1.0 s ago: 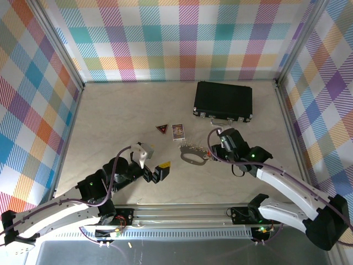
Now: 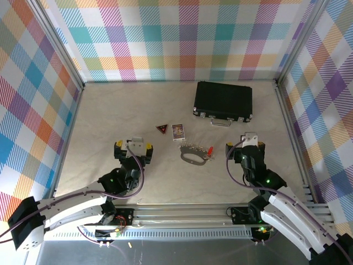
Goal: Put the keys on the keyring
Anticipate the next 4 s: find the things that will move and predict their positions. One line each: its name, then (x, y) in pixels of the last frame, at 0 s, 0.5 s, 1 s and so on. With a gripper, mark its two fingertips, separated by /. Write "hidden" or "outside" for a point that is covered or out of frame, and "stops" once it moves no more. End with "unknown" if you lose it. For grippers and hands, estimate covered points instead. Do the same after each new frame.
robot's left gripper: (122, 141)/(145, 143) (112, 139)/(134, 139) (108, 142)/(130, 141) (106, 141)/(127, 139) (108, 138)/(128, 135) (106, 135)/(125, 131) (105, 134)/(124, 130) (104, 133)/(124, 129) (106, 131)/(125, 127)
robot's right gripper: (232, 143)/(254, 143) (235, 147)/(257, 147) (238, 147)/(259, 147) (239, 144)/(259, 145) (239, 140)/(259, 141) (241, 134)/(261, 136) (238, 130)/(257, 132) (236, 125)/(255, 127) (237, 126)/(255, 128)

